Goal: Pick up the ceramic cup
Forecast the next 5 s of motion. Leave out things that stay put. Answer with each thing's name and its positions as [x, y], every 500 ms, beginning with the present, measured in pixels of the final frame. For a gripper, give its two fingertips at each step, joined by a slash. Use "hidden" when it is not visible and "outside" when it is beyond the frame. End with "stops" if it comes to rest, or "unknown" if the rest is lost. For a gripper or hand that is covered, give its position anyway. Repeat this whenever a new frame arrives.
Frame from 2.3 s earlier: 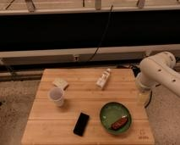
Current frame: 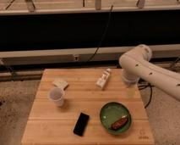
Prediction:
robot's right gripper: [129, 99]/[121, 79] [119, 94]/[109, 76] [114, 92]/[103, 75] [107, 91]/[95, 76] [98, 90]/[86, 76] [94, 89]/[80, 76] [87, 89]/[73, 77] [83, 90]/[68, 79] [80, 93]/[65, 82] [78, 97]/[62, 87] [77, 100]/[61, 90]

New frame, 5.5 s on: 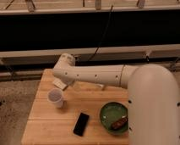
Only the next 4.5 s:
white translucent cup: [56, 98] [56, 98] [56, 98] [56, 98] [56, 98] [57, 98] [58, 97] [59, 95] [60, 93] [61, 92]
robot's right gripper: [77, 91]/[62, 82] [75, 91]/[59, 82] [73, 99]/[56, 90] [72, 102]/[55, 94] [72, 104]/[55, 96] [66, 103]/[58, 100] [64, 100]/[62, 100] [65, 98]/[64, 97] [66, 95]/[65, 94] [67, 93]/[66, 93]

